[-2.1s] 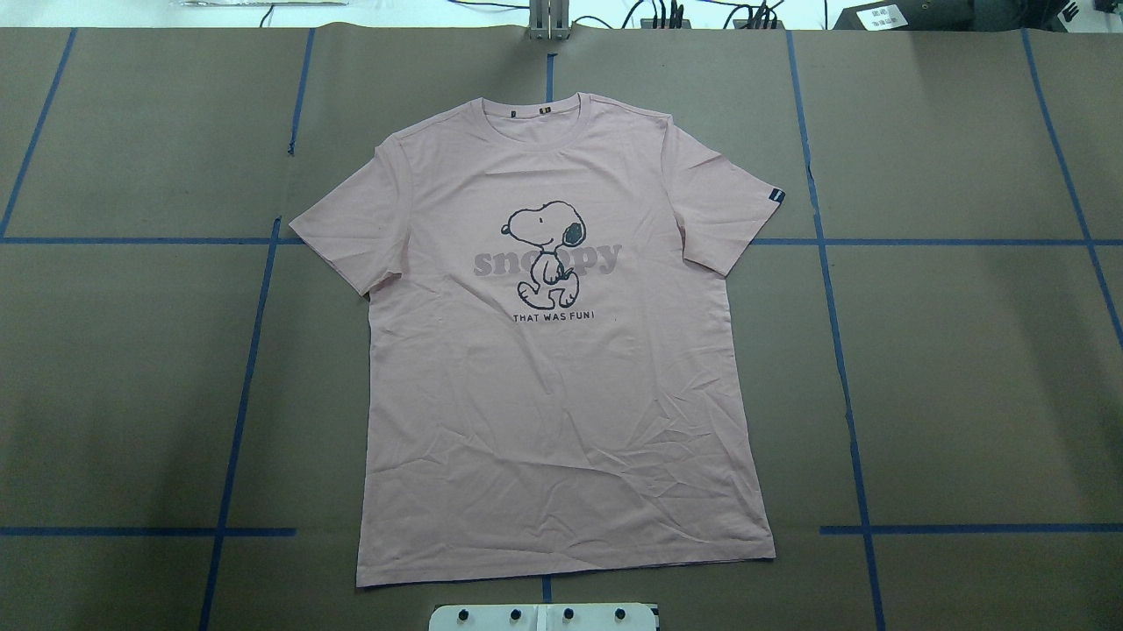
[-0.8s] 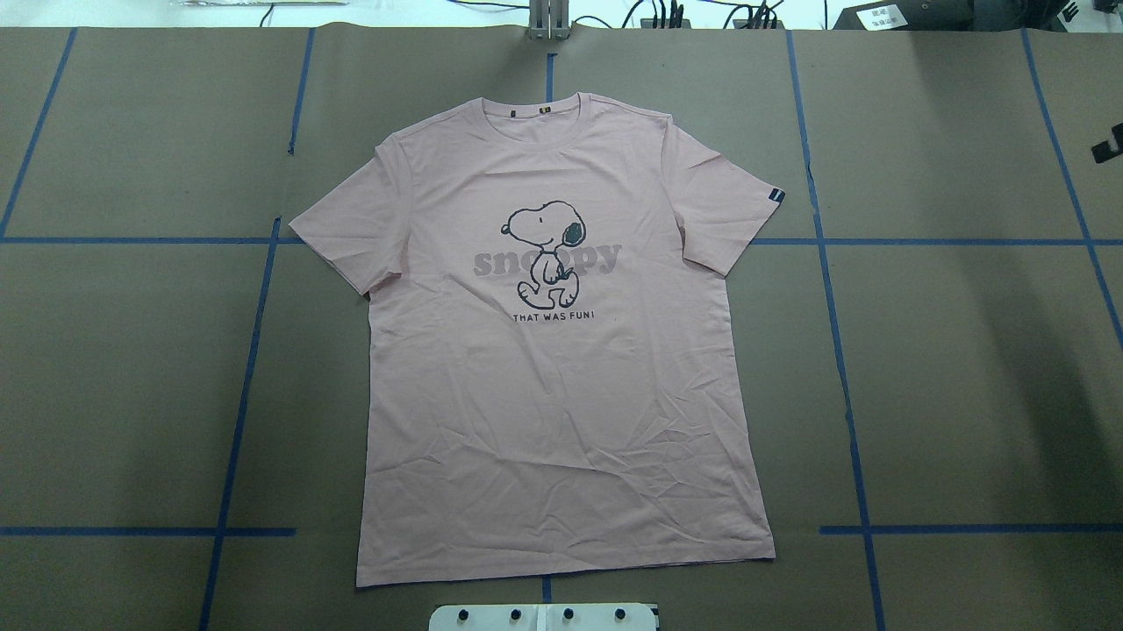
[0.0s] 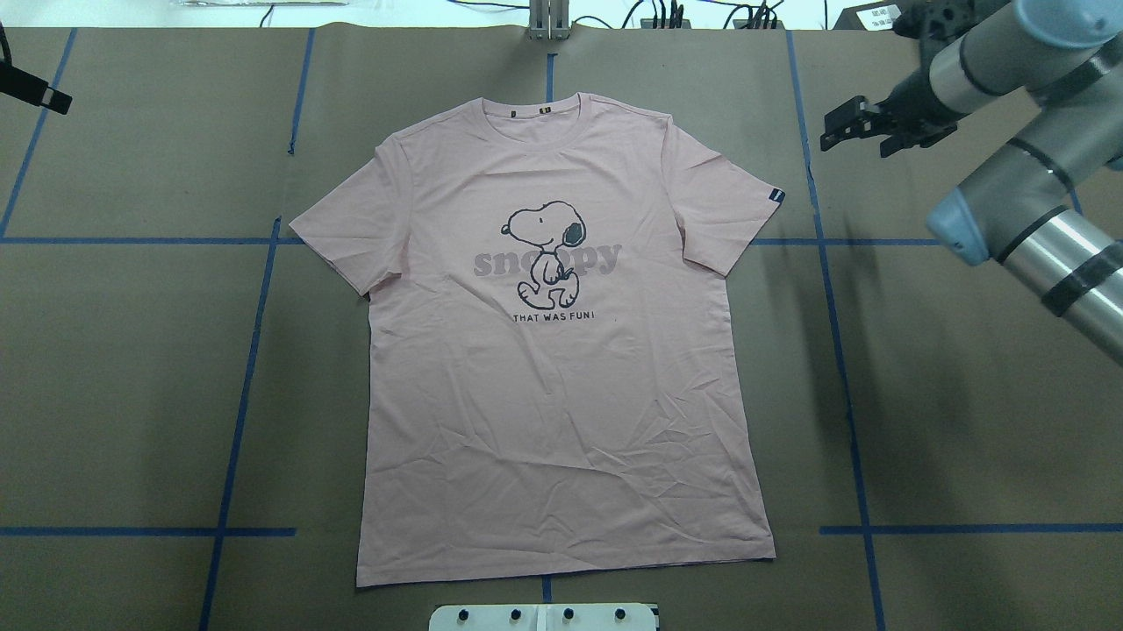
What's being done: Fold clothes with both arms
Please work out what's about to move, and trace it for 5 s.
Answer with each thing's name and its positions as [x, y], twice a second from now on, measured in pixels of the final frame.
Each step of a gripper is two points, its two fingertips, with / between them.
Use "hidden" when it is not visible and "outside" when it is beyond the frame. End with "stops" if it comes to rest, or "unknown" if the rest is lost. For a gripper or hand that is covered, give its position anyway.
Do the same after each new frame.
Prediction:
robot's left gripper: [10, 82]/[67, 106] [26, 91]/[84, 114] [25, 92]/[82, 115] [24, 93]/[81, 116] [24, 92]/[81, 115] [22, 90]/[79, 113] [21, 91]/[78, 114] [19, 92]/[76, 115] [22, 90]/[80, 112] [110, 117]/[172, 121] [234, 205]/[294, 195]
robot's right gripper: [825, 146]/[880, 151] [757, 181]/[813, 182] [747, 184]/[802, 184] [750, 191]/[803, 190] [755, 198]/[792, 196] [763, 191]/[765, 191] [695, 173]/[697, 173] [604, 167]/[605, 168] [576, 161]/[608, 163] [595, 180]/[659, 186] [708, 189]/[779, 191]

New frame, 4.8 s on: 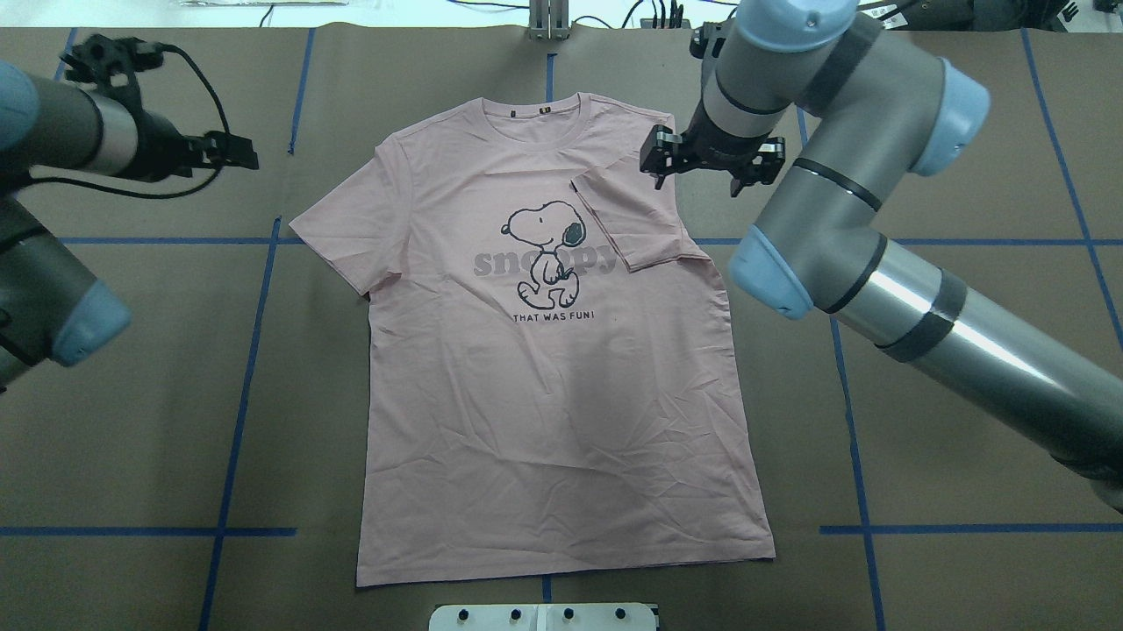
robot's left gripper: [196, 171]/[257, 164] [256, 221]/[315, 211] [269, 224]/[324, 215] [271, 224]/[324, 216] [275, 224]/[323, 216] [292, 223]/[311, 220] [314, 216]/[314, 215] [383, 203]/[384, 203] [449, 181]/[450, 181] [485, 166]/[486, 165] [487, 181]/[517, 166]
robot's right gripper: [663, 185]/[732, 191] [736, 193]/[807, 191] [739, 195]/[809, 193] stops

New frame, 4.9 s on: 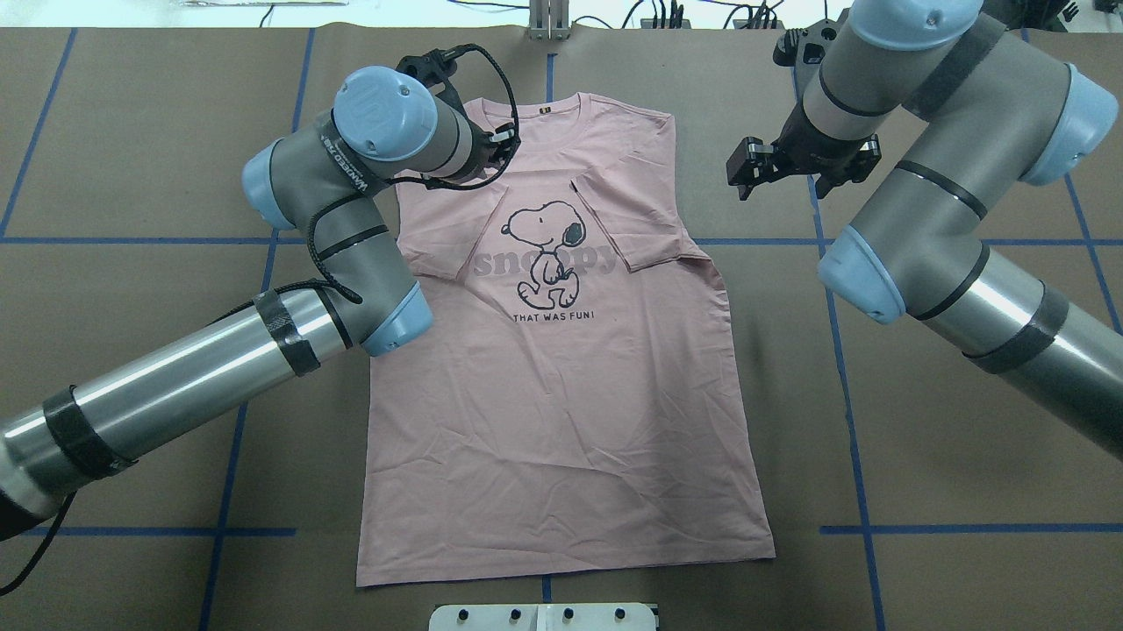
robot's left gripper: [486, 178]/[512, 165] [466, 212]/[523, 186] [405, 279]/[471, 260] [379, 315]/[447, 299] [378, 326]/[447, 310] [378, 328]/[446, 313] [377, 328]/[445, 313] [377, 329]/[445, 314] [374, 352]/[442, 338] [362, 484]/[432, 464] [346, 568]/[417, 541]
robot's right gripper: [744, 196]/[815, 194] [748, 223]/[819, 223] [729, 334]/[800, 340] [713, 459]/[783, 468] [720, 512]/[790, 521] [729, 518]/[798, 526] [733, 523]/[788, 530] [758, 528]/[761, 528] [755, 528]/[755, 528] [747, 524]/[747, 524] [744, 523]/[744, 523]

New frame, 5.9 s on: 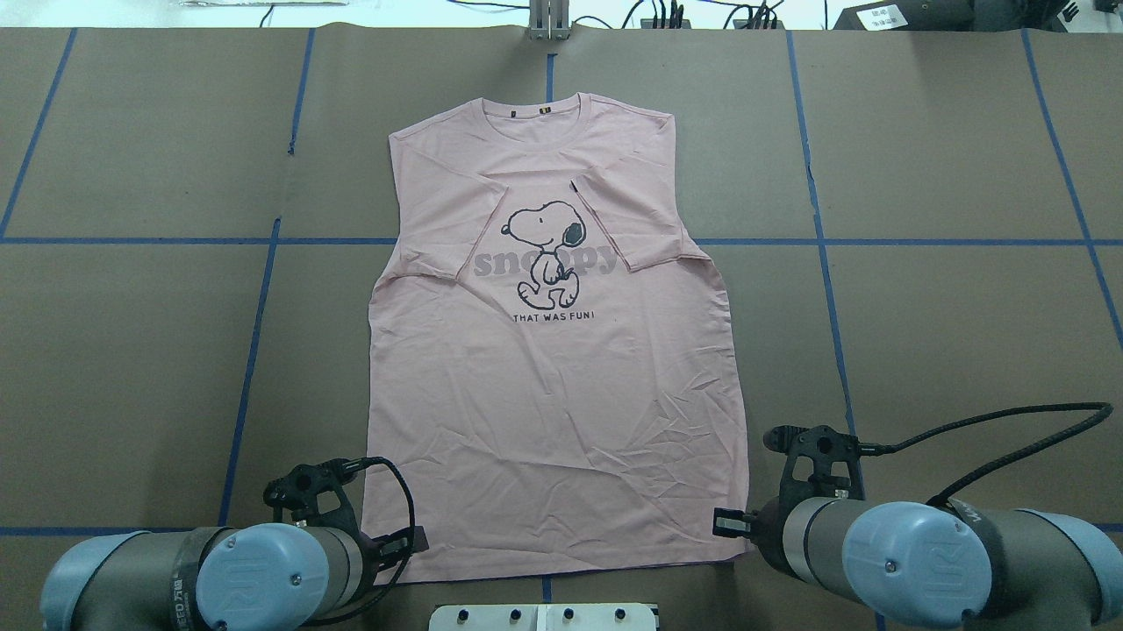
pink Snoopy T-shirt: [553, 349] [553, 349] [552, 350] [553, 361] [555, 382] [558, 402] [561, 418] [558, 400] [553, 357] [549, 330] [546, 311]
robot's left gripper: [338, 568]/[406, 542] [351, 561]/[398, 544] [369, 554]/[387, 547] [375, 549]/[382, 546] [379, 548]/[380, 548] [372, 592]/[374, 591] outside [340, 582]/[341, 581] [331, 399]/[332, 398] [346, 272]/[347, 272] [335, 220]/[336, 219]
robot's right gripper: [741, 521]/[741, 521] [743, 519]/[743, 519] [745, 514]/[745, 514] [748, 510]/[748, 510] [752, 510]/[752, 510] [781, 572]/[781, 572] outside [781, 535]/[781, 535] [742, 364]/[742, 364] [719, 241]/[719, 241] [723, 191]/[723, 191]

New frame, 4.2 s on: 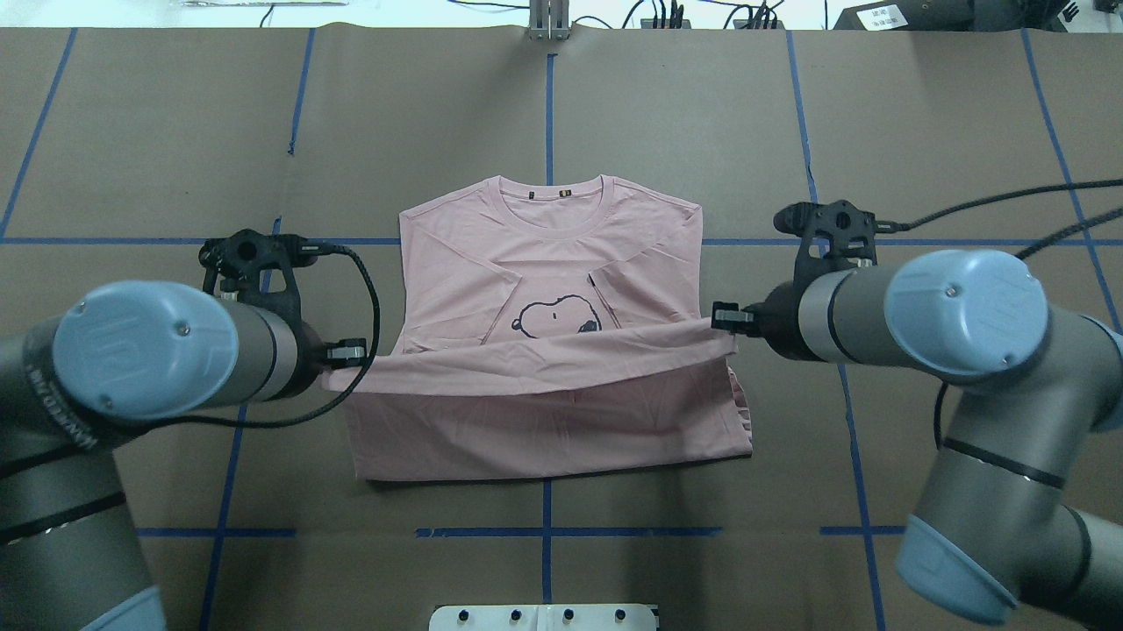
pink Snoopy T-shirt: [551, 340] [547, 321] [544, 302] [543, 293] [544, 293] [544, 293] [544, 293] [544, 293] [544, 293] [552, 307] [596, 371]
robot's left gripper: [333, 327]/[334, 327] [344, 238]/[345, 238] [342, 211]/[343, 210] [357, 206]/[359, 206] [338, 205]/[384, 200] [340, 204]/[407, 195] [344, 208]/[412, 195] stops
robot's right gripper: [721, 293]/[721, 293] [727, 209]/[727, 209] [714, 179]/[714, 179] [701, 170]/[701, 170] [688, 171]/[723, 174] [707, 241]/[768, 251] [695, 355]/[756, 364] [694, 365]/[747, 371] [717, 366]/[730, 367] [731, 386]/[732, 386] [754, 526]/[755, 526]

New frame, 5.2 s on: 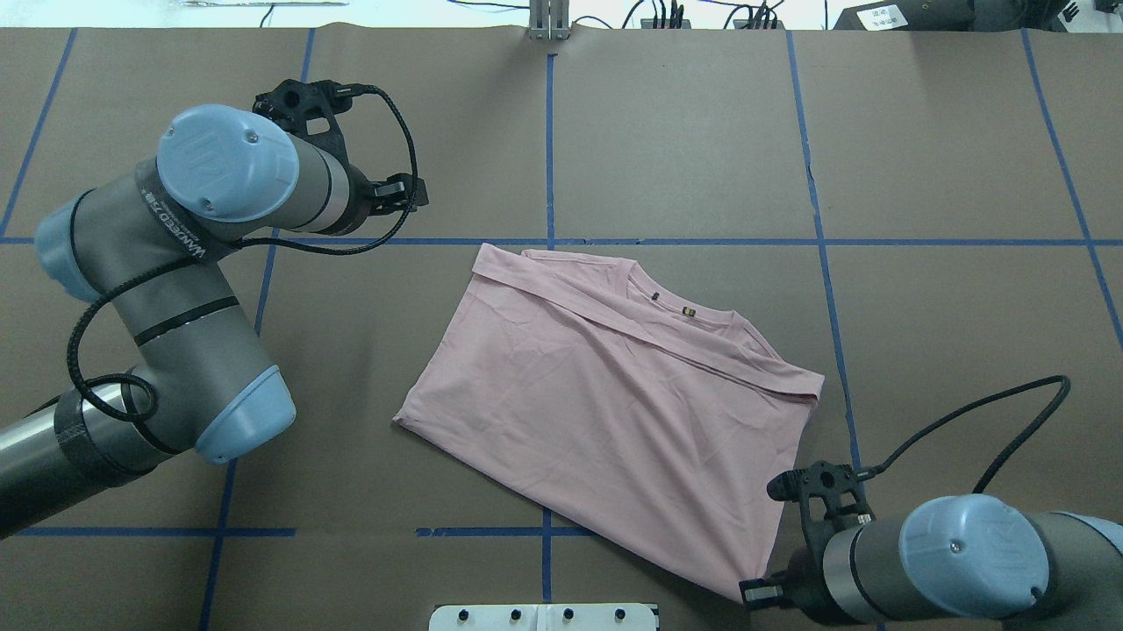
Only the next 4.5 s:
pink Snoopy T-shirt: [619, 405] [626, 424] [626, 426] [626, 426] [626, 426] [626, 426] [626, 426] [605, 404] [584, 374] [567, 344]
robot's left gripper: [342, 218]/[411, 204] [372, 271]/[440, 256] [412, 403]/[476, 377] [400, 427]/[460, 401] [392, 428]/[444, 406] [404, 423]/[427, 413] [411, 414]/[412, 414] [397, 337]/[398, 337] [408, 248]/[409, 248] [444, 181]/[444, 181]
robot's right gripper: [756, 589]/[757, 589] [724, 580]/[766, 578] [728, 447]/[796, 458] [734, 428]/[802, 440] [734, 425]/[802, 438] [735, 421]/[803, 434] [736, 419]/[804, 432] [735, 418]/[802, 431] stops

